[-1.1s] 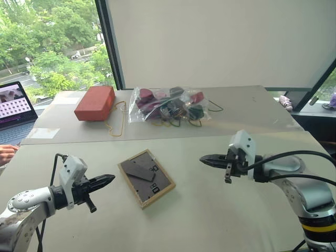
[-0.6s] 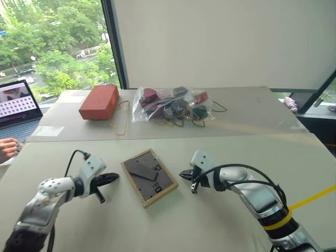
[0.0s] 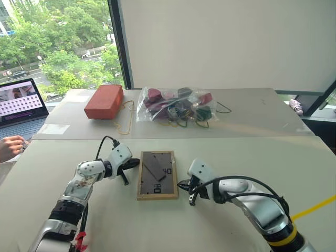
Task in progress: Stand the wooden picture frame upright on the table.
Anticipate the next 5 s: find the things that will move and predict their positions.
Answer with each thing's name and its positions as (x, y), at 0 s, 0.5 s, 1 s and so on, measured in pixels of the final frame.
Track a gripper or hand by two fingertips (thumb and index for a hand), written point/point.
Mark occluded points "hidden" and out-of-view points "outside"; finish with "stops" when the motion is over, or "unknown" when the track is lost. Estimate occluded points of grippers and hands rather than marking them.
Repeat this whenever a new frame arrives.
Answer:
wooden picture frame: (158, 175) (153, 176) (156, 175) (157, 174) (159, 173) (160, 173) (161, 173) (162, 173) (161, 173) (161, 172) (163, 159)
left gripper: (140, 160)/(140, 162) (127, 163)/(129, 171) (136, 169)/(136, 188) (146, 172)/(147, 186) (147, 177)/(148, 184) (149, 177)/(149, 184) (149, 178)/(150, 184) (150, 178)/(151, 185) (150, 177)/(150, 184) (149, 175)/(150, 185) (139, 169)/(144, 190)
right gripper: (177, 185)/(178, 183) (188, 184)/(189, 182) (181, 188)/(182, 186) (176, 187)/(177, 185) (186, 173)/(189, 170) (152, 165)/(160, 157) (146, 170)/(151, 165) (169, 168)/(172, 170) (180, 171)/(184, 192) (167, 174)/(171, 185) (170, 161)/(173, 168)
human hand on the left: (21, 139)/(25, 142) (11, 143)/(14, 146) (18, 142)/(21, 144) (15, 144)/(20, 145) outside outside outside outside outside outside (10, 148)/(15, 150)

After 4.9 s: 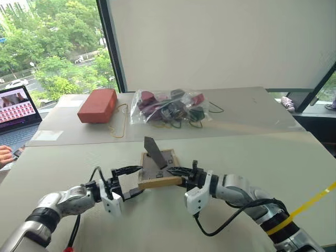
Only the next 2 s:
wooden picture frame: (159, 169) (178, 122) (173, 157) stops
left gripper: (143, 167)/(145, 188) (124, 177)/(136, 197) (129, 173)/(141, 194) (130, 174)/(142, 194) (113, 165)/(133, 170)
right gripper: (166, 170)/(169, 180) (183, 126)/(188, 121) (180, 152)/(184, 148) (184, 149)/(195, 138) (208, 159)/(227, 154)
human hand on the left: (8, 148)/(12, 150) (19, 146)/(26, 147) (17, 147)/(24, 147) (16, 144)/(20, 149) (13, 146)/(15, 149)

